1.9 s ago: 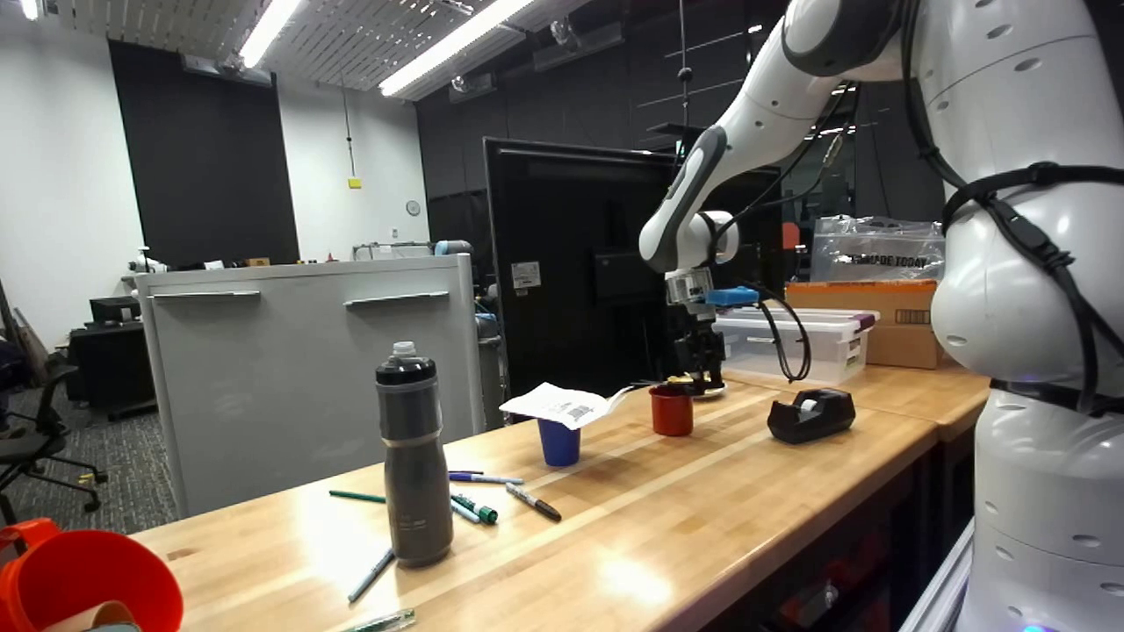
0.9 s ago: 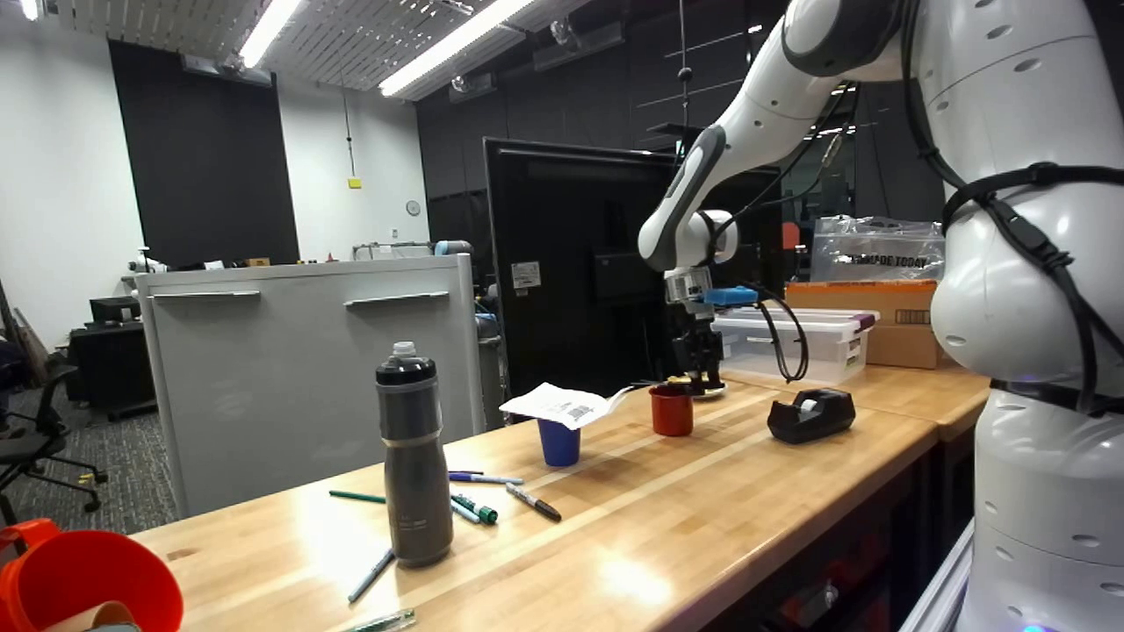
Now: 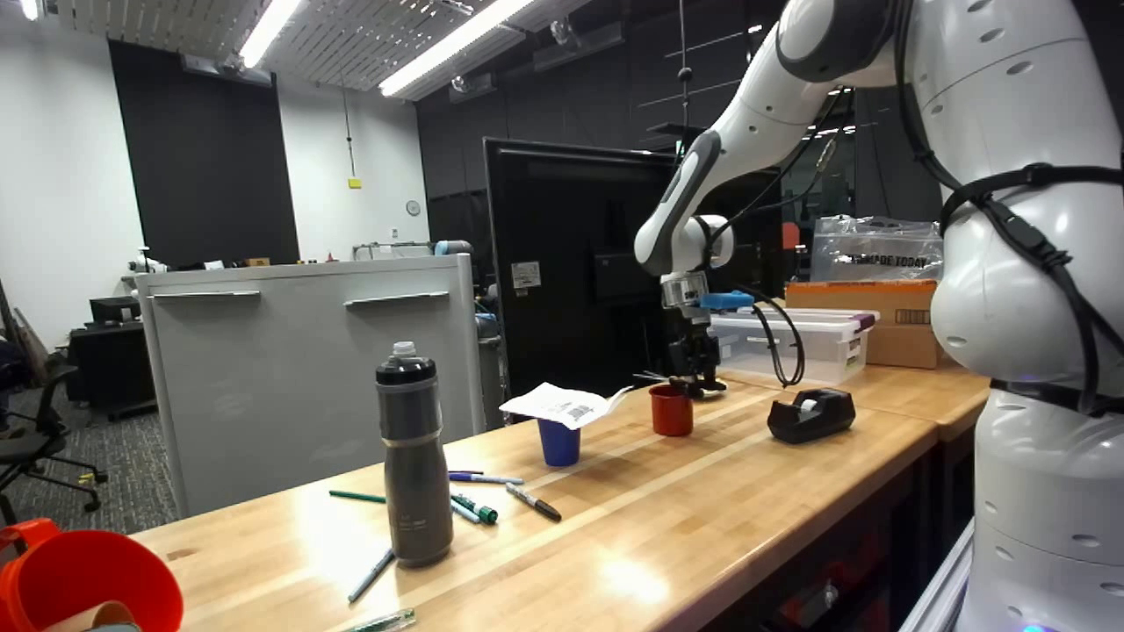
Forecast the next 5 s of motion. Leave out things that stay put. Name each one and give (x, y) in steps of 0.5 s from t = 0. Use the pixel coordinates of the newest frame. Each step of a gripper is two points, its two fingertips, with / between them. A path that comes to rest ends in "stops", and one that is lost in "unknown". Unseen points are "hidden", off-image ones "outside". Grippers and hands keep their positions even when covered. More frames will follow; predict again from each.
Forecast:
gripper: (711, 391)/(696, 396) (710, 394)/(699, 397) (712, 393)/(700, 397) (712, 393)/(695, 397) (710, 395)/(695, 399) (709, 395)/(696, 398) (709, 392)/(696, 395) (708, 385)/(695, 388) (705, 368)/(691, 371) (703, 359)/(689, 362) (704, 359)/(689, 361)

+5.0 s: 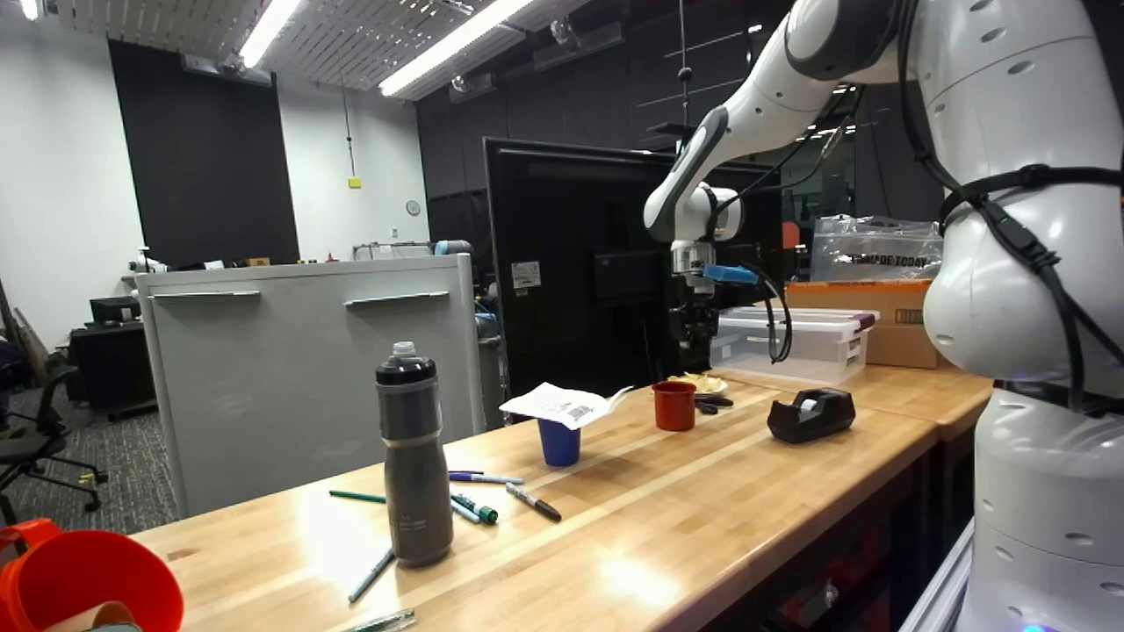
gripper: (704, 359)/(689, 361) (723, 372)/(707, 372) (736, 391)/(718, 392) (746, 391)/(731, 394) (746, 386)/(731, 390) (740, 386)/(727, 391) (731, 391)/(717, 395) (723, 393)/(709, 397) (727, 405)/(713, 409) (733, 407)/(719, 410) (729, 407)/(723, 409)

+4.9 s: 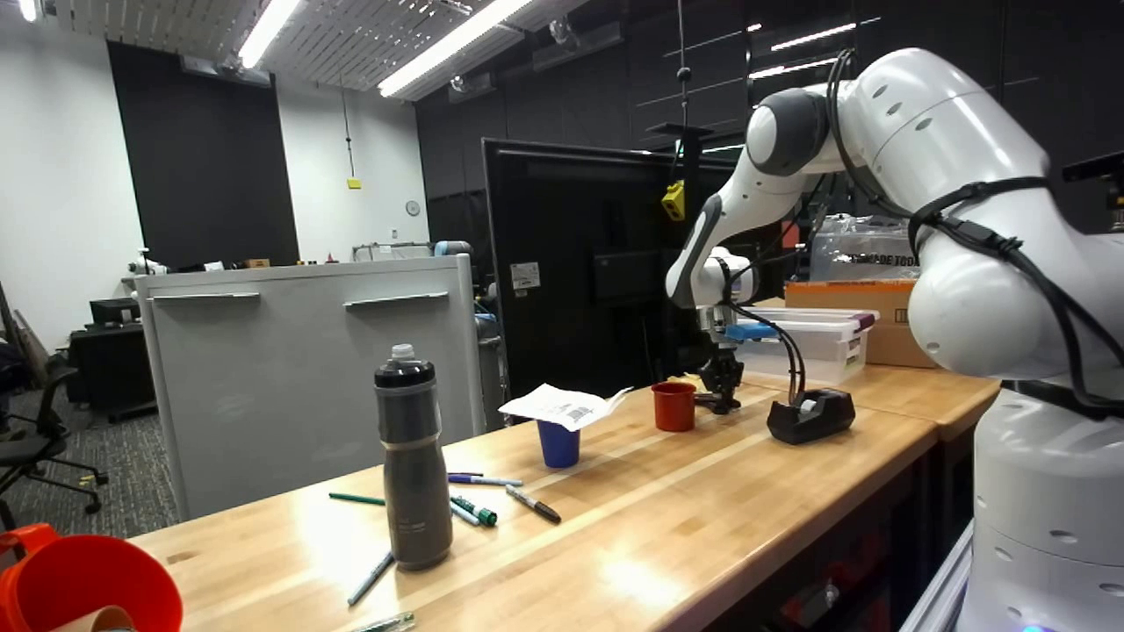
gripper: (729, 408)/(723, 409) (729, 406)/(722, 407) (724, 378)/(718, 380) (728, 354)/(715, 357) (737, 363)/(711, 367) (739, 382)/(716, 385) (735, 396)/(722, 398) (737, 399)/(724, 401) (742, 399)/(731, 400) (740, 397)/(730, 398) (730, 404)/(721, 405)

